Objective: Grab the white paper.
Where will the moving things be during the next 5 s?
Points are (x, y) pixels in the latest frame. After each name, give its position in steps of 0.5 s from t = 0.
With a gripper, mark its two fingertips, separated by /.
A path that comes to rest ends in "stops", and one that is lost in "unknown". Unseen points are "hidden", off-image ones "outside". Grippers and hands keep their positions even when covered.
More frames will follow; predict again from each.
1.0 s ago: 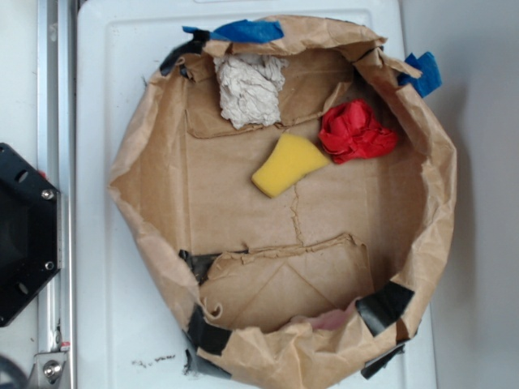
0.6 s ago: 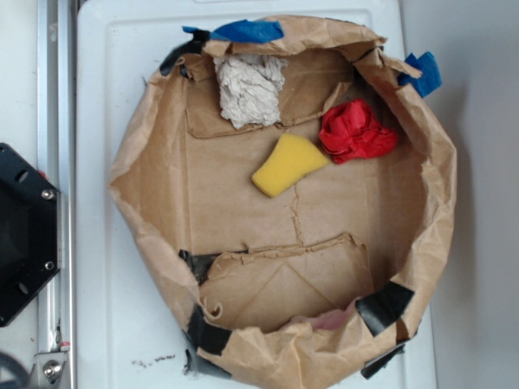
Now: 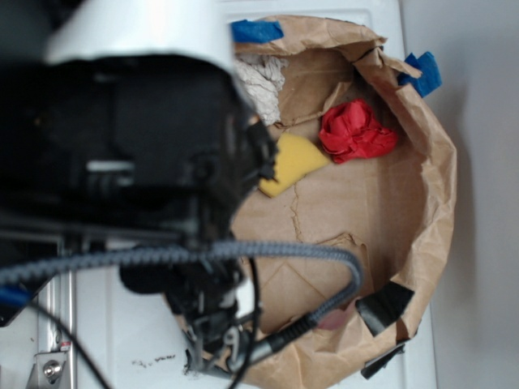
black robot gripper: (258, 130)/(231, 223) (257, 128)/(233, 218) (255, 117)/(241, 191) (255, 108)/(249, 168) (264, 101)/(258, 158) (358, 132)/(354, 182) (361, 118)/(357, 167) (341, 92)/(337, 144) (324, 78)/(318, 130) (313, 82)/(301, 132) (302, 85)/(284, 134)

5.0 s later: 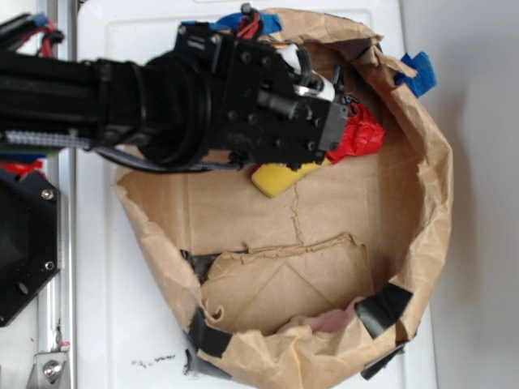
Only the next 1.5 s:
crumpled red paper: (350, 133) (354, 139) (358, 146) (362, 152)
black robot gripper: (302, 85)/(284, 134) (305, 93)/(288, 144) (308, 100)/(291, 154) (312, 108)/(295, 164)

